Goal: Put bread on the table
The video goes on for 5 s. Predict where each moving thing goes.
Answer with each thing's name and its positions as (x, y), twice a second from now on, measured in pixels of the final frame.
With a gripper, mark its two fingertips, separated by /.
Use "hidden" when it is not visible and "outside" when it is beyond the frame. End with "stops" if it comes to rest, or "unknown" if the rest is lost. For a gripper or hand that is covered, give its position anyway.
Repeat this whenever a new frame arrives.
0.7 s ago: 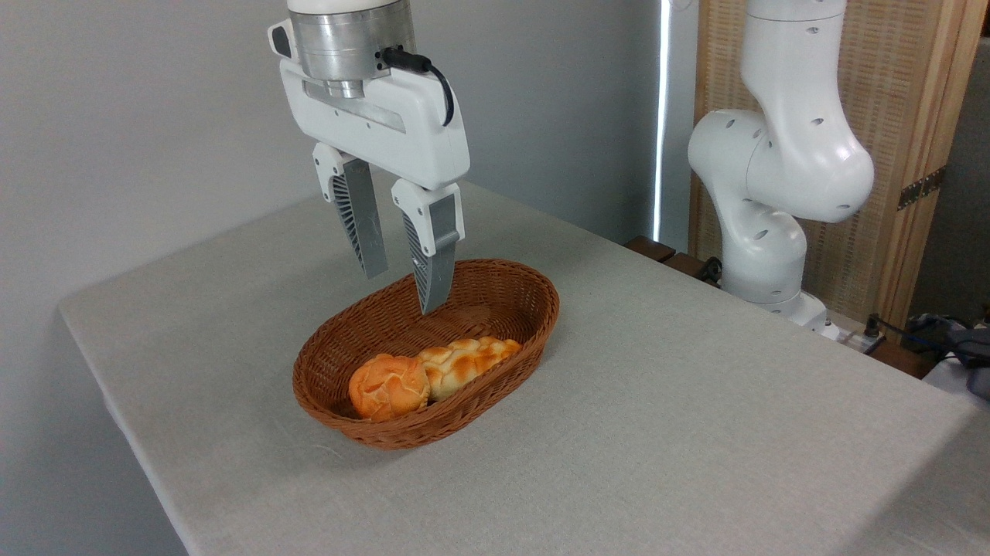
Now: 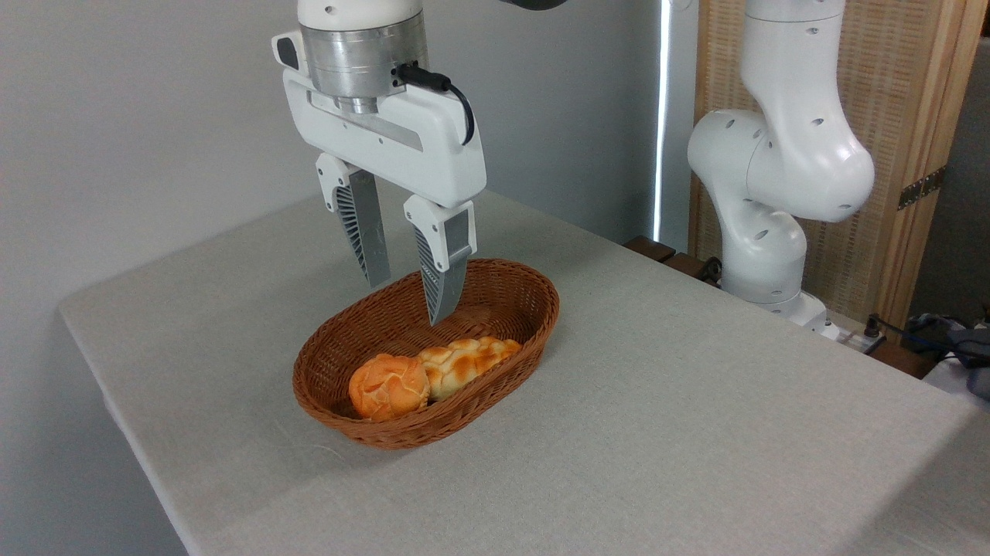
robot gripper: (376, 286)/(433, 324) (364, 290)/(418, 330) (347, 308)/(391, 349) (356, 336)/(393, 374) (358, 360)/(389, 397) (366, 372)/(393, 409) (374, 379)/(396, 411) (378, 383)/(393, 405) (380, 381)/(389, 396) (378, 369)/(388, 383) (380, 364)/(391, 377)

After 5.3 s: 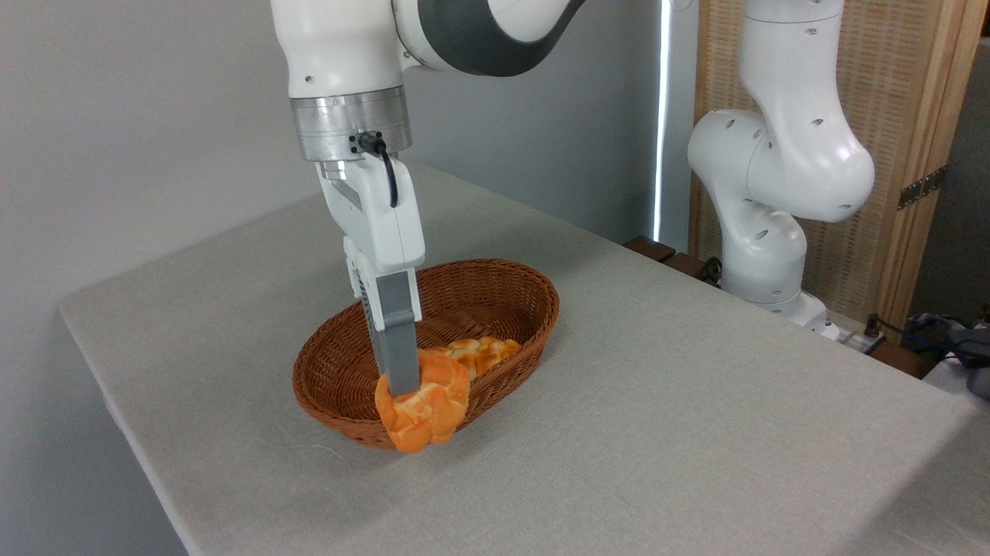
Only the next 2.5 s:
round orange bread roll: (422, 400) (507, 512) (533, 537) (552, 553) stops
robot gripper: (394, 380)/(405, 392) (425, 407)/(439, 425) (399, 376)/(433, 401) (367, 339)/(423, 372) (369, 299)/(424, 333) (368, 295)/(420, 330)

